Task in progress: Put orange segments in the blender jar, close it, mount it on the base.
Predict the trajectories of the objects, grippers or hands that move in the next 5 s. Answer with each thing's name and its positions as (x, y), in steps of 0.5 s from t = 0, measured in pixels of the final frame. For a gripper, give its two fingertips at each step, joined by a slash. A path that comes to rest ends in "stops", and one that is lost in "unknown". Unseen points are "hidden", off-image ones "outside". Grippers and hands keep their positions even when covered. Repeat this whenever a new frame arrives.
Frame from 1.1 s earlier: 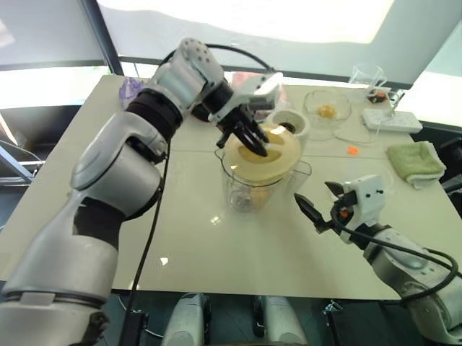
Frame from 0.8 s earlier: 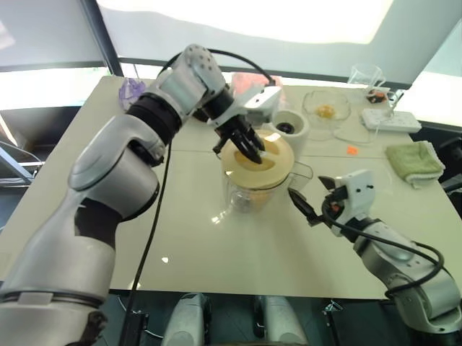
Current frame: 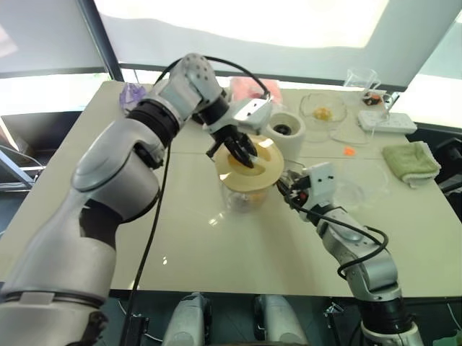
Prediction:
cream blender lid: (250, 163) (247, 164) (252, 163) (254, 165) (253, 166) (252, 168) (275, 150) (321, 66) (338, 6) (322, 24) (307, 41)
clear blender jar: (248, 182) (246, 183) (250, 184) (251, 185) (251, 186) (251, 185) (271, 173) (307, 111) (319, 58) (308, 73) (297, 87)
peeled orange segments: (254, 196) (252, 196) (256, 199) (258, 199) (257, 199) (257, 197) (276, 187) (310, 132) (316, 86) (308, 96) (300, 105)
left gripper: (253, 167)/(257, 155) (250, 169)/(254, 157) (257, 166)/(257, 155) (261, 169)/(259, 152) (263, 168)/(261, 139) (259, 140)/(253, 111) (221, 134)/(207, 113) (219, 164)/(198, 145) (232, 167)/(210, 145) (228, 169)/(206, 147) (225, 171)/(202, 150)
right gripper: (276, 180)/(288, 171) (275, 179)/(284, 170) (279, 180)/(287, 171) (281, 181)/(289, 172) (280, 180)/(288, 172) (282, 178)/(290, 170) (307, 165)/(317, 154) (358, 93)/(372, 77) (354, 44)/(366, 35) (341, 58)/(353, 49) (329, 70)/(340, 62)

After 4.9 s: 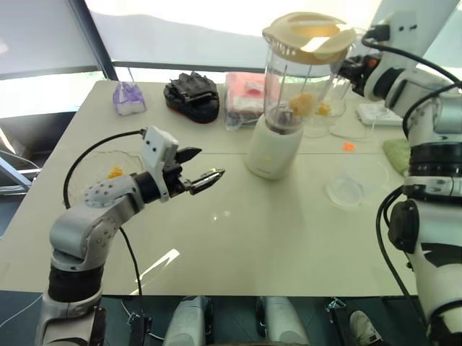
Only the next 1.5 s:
cream blender lid: (309, 38) (297, 53) (301, 54) (297, 53)
clear blender jar: (299, 86) (290, 92) stops
peeled orange segments: (302, 104) (292, 111) stops
right gripper: (331, 68)/(342, 60) (322, 79)/(331, 71) stops

